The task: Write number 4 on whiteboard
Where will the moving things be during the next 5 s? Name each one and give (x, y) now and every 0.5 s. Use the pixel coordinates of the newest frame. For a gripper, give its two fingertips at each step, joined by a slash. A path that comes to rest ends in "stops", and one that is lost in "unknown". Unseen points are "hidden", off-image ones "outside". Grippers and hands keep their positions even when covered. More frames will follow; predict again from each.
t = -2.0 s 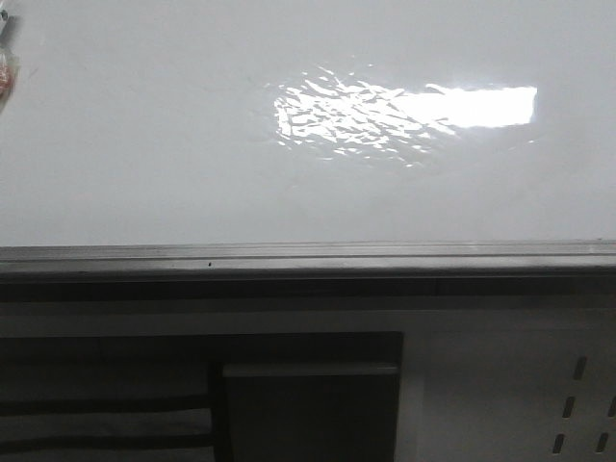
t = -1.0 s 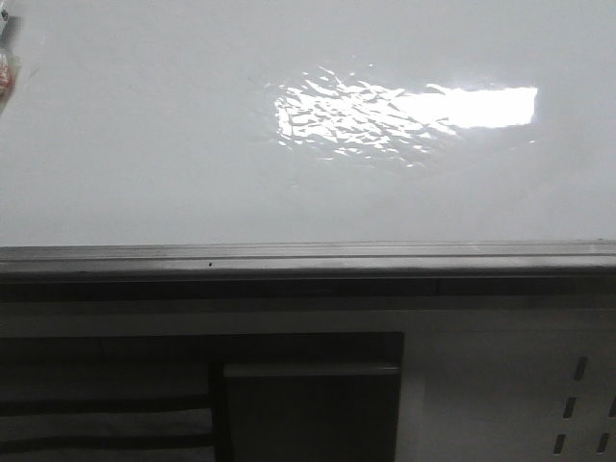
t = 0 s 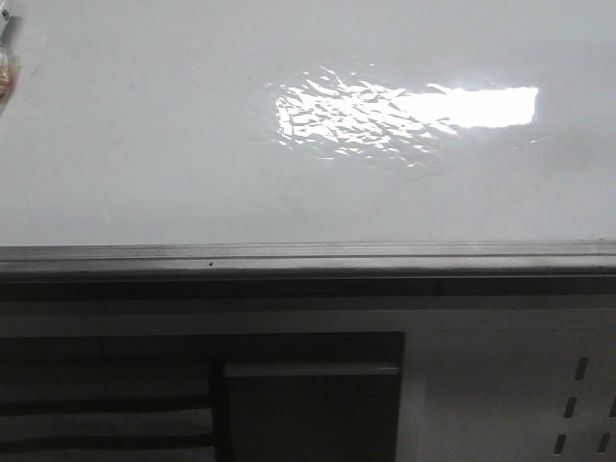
white marker with taped red magnet: (4, 64) (4, 64) (4, 64) (4, 64) (4, 64) (4, 64) (6, 59) (12, 58) (109, 58) (281, 24) (370, 20)
robot's left gripper: outside outside outside outside outside outside/(6, 72) outside/(7, 80) outside (76, 60)/(82, 64) outside outside/(389, 2)

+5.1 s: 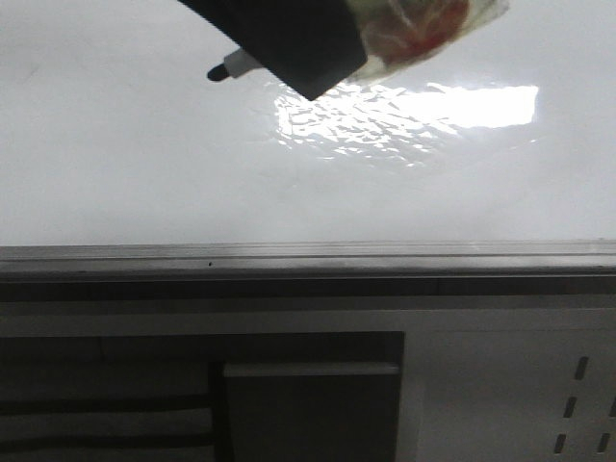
white marker with taped red magnet: (383, 21) (381, 23) (418, 14) (511, 9) (512, 11) (439, 24) (388, 80) (392, 124) (389, 102) (422, 78) (464, 53)
robot's left gripper: outside/(389, 0) outside/(387, 2) outside outside outside outside outside outside outside outside outside
robot's right gripper: outside outside outside outside outside outside (397, 47)/(412, 49) (443, 95)/(457, 96) (411, 49)/(426, 51) (413, 132)/(426, 130) outside

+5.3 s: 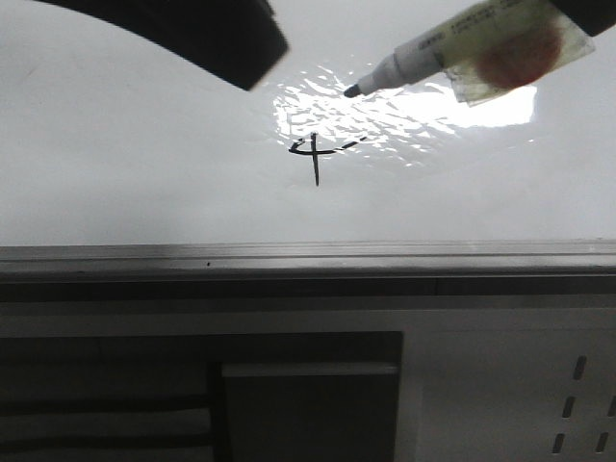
white marker with taped red magnet: (489, 38) (491, 39) (493, 40) (440, 22) (237, 9) (34, 20) (5, 50) (11, 64) (7, 71) stops
robot's left gripper: outside (442, 11)/(464, 33) (473, 32)/(492, 51) (478, 38)/(486, 46) outside outside outside outside/(7, 96) outside/(18, 100) outside outside

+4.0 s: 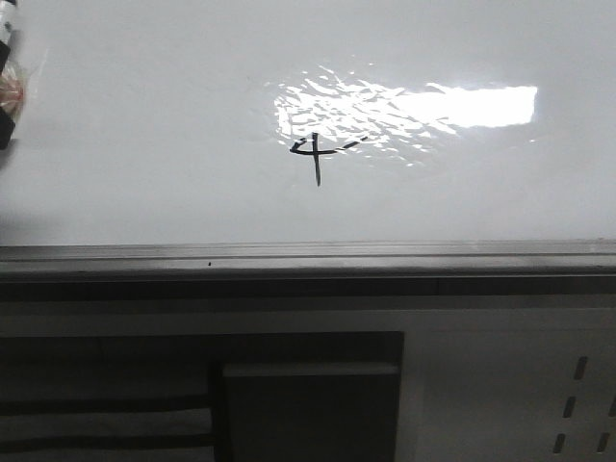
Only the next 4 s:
robot's left gripper: outside/(18, 100) outside outside stops

